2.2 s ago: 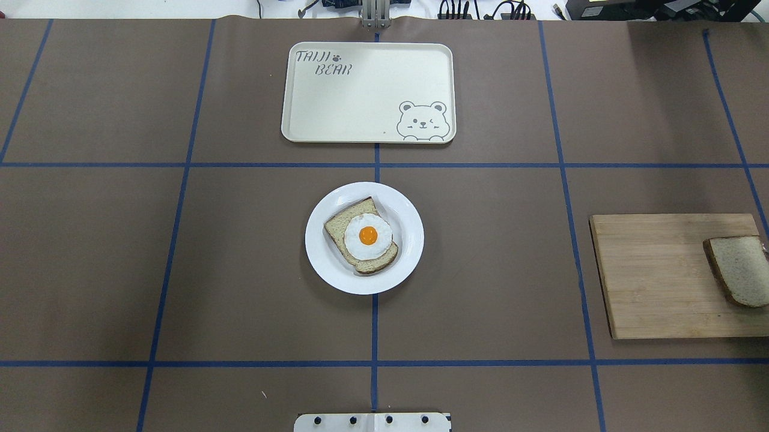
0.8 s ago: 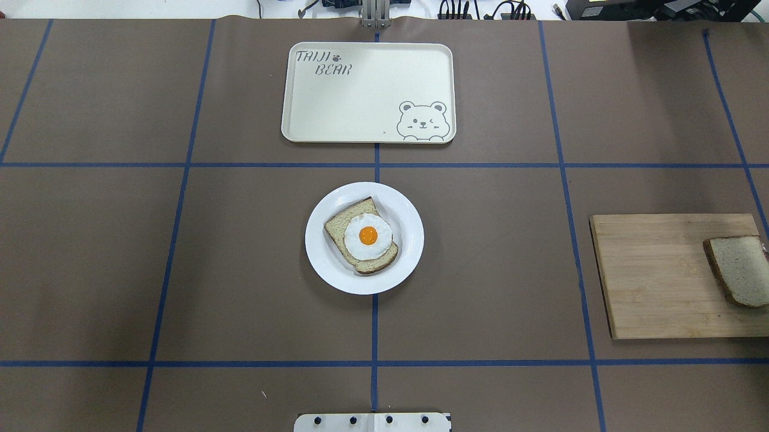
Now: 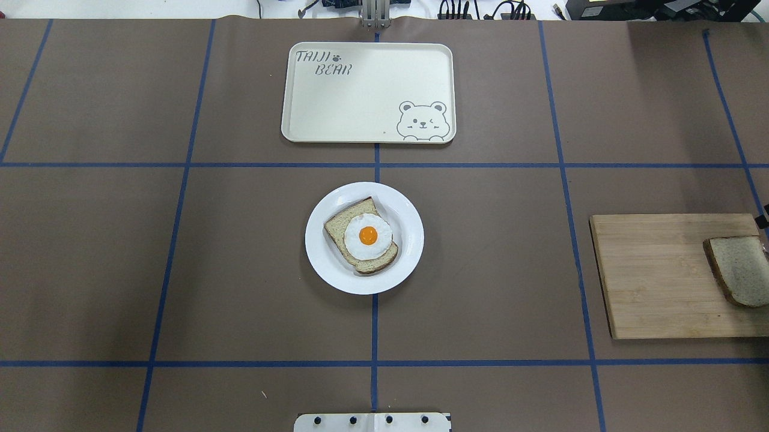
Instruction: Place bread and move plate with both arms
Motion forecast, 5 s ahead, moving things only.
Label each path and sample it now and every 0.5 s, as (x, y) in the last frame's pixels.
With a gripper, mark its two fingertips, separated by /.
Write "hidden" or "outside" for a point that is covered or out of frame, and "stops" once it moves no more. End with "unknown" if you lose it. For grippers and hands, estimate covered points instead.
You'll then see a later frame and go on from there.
plain bread slice: (740, 271) (740, 271) (740, 271) (740, 271) (735, 271) (730, 271) (727, 271) stops
robot's right gripper: (761, 223)/outside (758, 252)/outside (745, 259)/outside (744, 262)/(767, 257) (749, 259)/(756, 258) (750, 255)/(750, 255) (747, 254)/(747, 254) (738, 259)/(762, 254) (740, 261)/(759, 257) (741, 263)/(757, 260) (745, 263)/(747, 263)

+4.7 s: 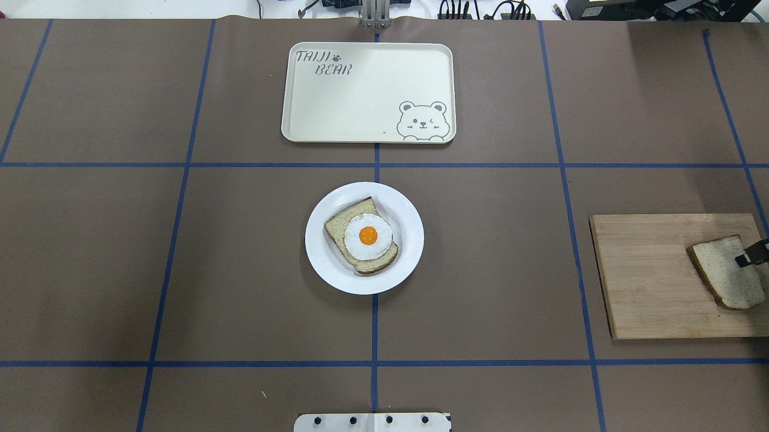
plain bread slice: (727, 271) (720, 273) (708, 270) (669, 236) (597, 189) (509, 188) (387, 207) (376, 218) (366, 240) (364, 235) (361, 230)
robot's right gripper: (742, 263)/(755, 260) (744, 264)/(745, 264) (735, 261)/(736, 261) (703, 227)/(704, 227) (622, 174)/(623, 175) (491, 181)/(492, 181) (406, 192)/(407, 192) (397, 216)/(398, 216) (386, 223)/(387, 223) (380, 217)/(380, 217) (379, 211)/(381, 211)

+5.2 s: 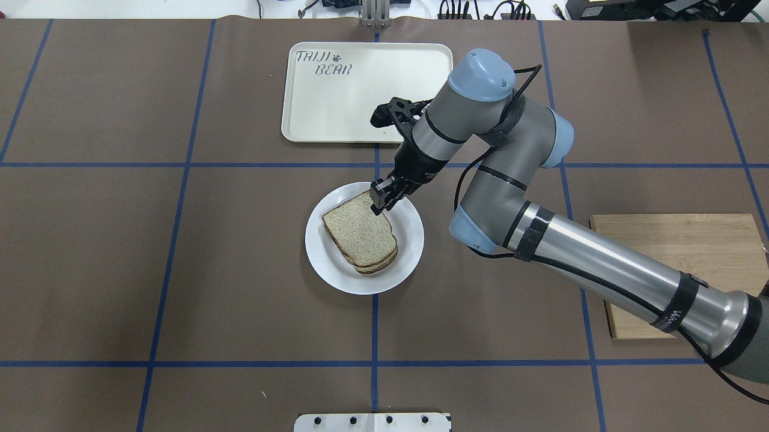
robot's left gripper: outside outside (57, 179)/(100, 165) (220, 223)/(262, 210) (273, 245)/(308, 230) (279, 239)/(307, 221) (279, 238)/(304, 220) (291, 251)/(314, 234) (302, 255)/(321, 242) (311, 254)/(325, 244) (318, 254)/(328, 247)
robot's right gripper: (377, 211)/(389, 206) (419, 192)/(450, 181) (545, 168)/(577, 163) (638, 179)/(673, 179) (661, 182)/(698, 184) (665, 184)/(703, 185) (686, 182)/(725, 184) (710, 195)/(750, 191) (725, 192)/(767, 186) stops

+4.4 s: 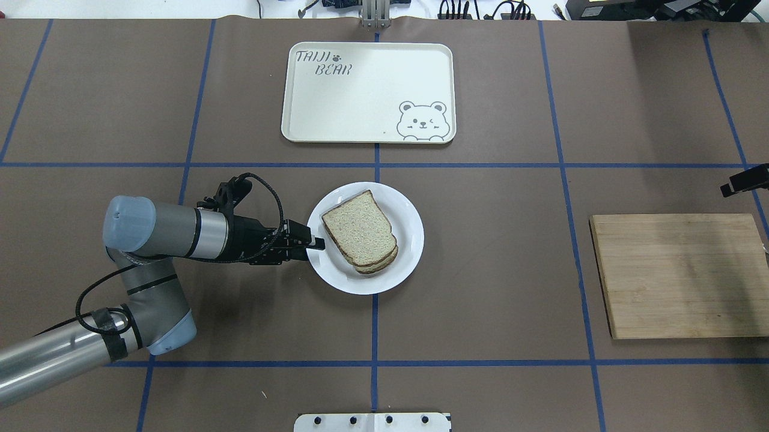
plain bread slice: (359, 228) (361, 227) (364, 227) (369, 219) (376, 202) (384, 142) (373, 99) (366, 80) (365, 78) (364, 81) (364, 84)
white round plate: (364, 238) (366, 237) (368, 237) (374, 229) (380, 213) (390, 153) (378, 107) (370, 88) stops
bread slice with egg topping: (362, 235) (363, 235) (365, 234) (370, 228) (376, 212) (385, 154) (374, 110) (367, 91) stops
robot's left gripper: (309, 254)/(324, 244) (317, 253)/(329, 246) (321, 257)/(328, 253) (325, 255)/(327, 254) (337, 234)/(339, 233) (352, 185)/(353, 183) (347, 137)/(348, 135) (349, 120)/(350, 118) (351, 117)/(352, 116) (352, 119)/(353, 115) (343, 134)/(349, 111)

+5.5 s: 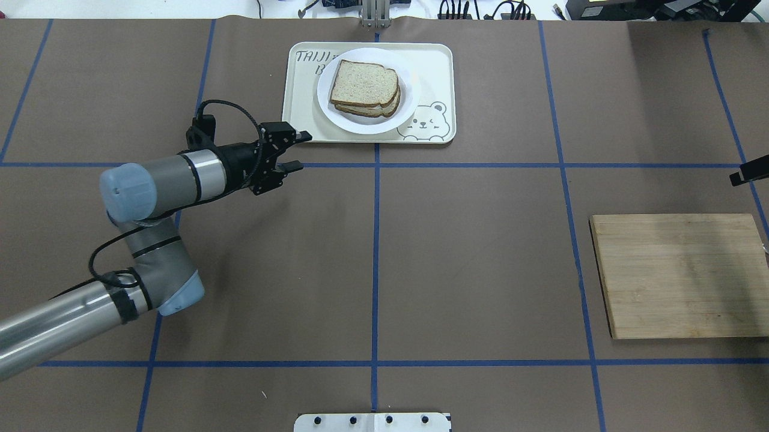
robot's left gripper: (303, 160)/(310, 135) (210, 161)/(229, 138) (85, 111)/(119, 104) outside/(8, 104) outside outside outside outside outside outside outside
robot's right gripper: (734, 180)/outside (738, 154)/outside (744, 151)/outside (748, 157)/outside outside outside outside (762, 176)/outside (758, 175)/outside (759, 177)/outside (764, 180)/outside

